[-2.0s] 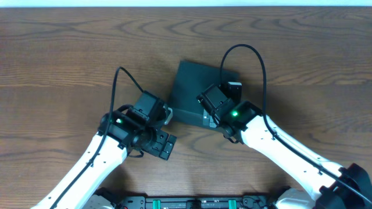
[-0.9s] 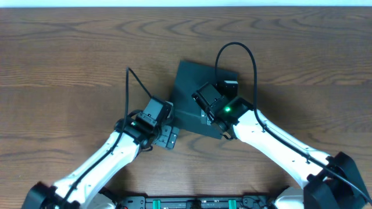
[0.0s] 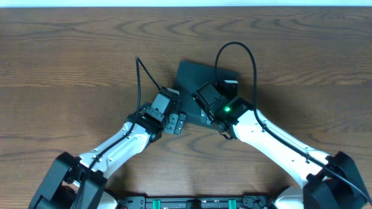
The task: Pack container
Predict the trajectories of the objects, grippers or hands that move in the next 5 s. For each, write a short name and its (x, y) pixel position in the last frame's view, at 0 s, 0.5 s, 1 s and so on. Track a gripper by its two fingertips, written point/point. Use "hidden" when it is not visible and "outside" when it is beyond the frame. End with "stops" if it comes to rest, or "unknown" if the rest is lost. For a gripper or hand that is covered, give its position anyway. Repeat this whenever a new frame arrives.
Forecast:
dark green box: (203, 95) (202, 93) (202, 93) (202, 92) (199, 91) (190, 93) (180, 95) (180, 95) (182, 94) stops
robot's left gripper: (155, 111)/(179, 118) (158, 111)/(182, 122) (139, 94)/(167, 102) (134, 91)/(159, 95) (142, 99)/(166, 103) (137, 95)/(163, 98) (127, 96)/(154, 97) (111, 103)/(138, 102) (119, 108)/(145, 106) (124, 109)/(149, 108) (117, 103)/(144, 101)
robot's right gripper: (212, 110)/(241, 113) (211, 109)/(240, 111) (238, 100)/(268, 109) (241, 92)/(267, 103) (235, 87)/(260, 98) (220, 90)/(245, 99) (217, 93)/(242, 101) (220, 90)/(245, 98) (219, 86)/(243, 95) (219, 85)/(244, 94) (231, 79)/(258, 88)

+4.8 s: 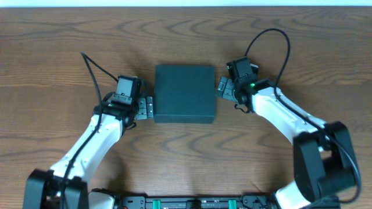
robot's left gripper: (121, 106)/(147, 105) (109, 107)/(138, 104) (103, 130)/(135, 133) (102, 141)/(133, 142) (102, 144)/(133, 145) (102, 144)/(133, 145) (102, 144)/(133, 145) (102, 144)/(133, 145) (102, 144)/(133, 145) (102, 144)/(133, 145) (102, 149)/(132, 150)
robot's right gripper: (224, 88)/(249, 96) (243, 84)/(273, 91) (258, 128)/(292, 125) (262, 141)/(295, 137) (250, 144)/(278, 140) (251, 144)/(284, 134) (259, 153)/(290, 147) (256, 152)/(287, 147) (255, 156)/(285, 151) stops

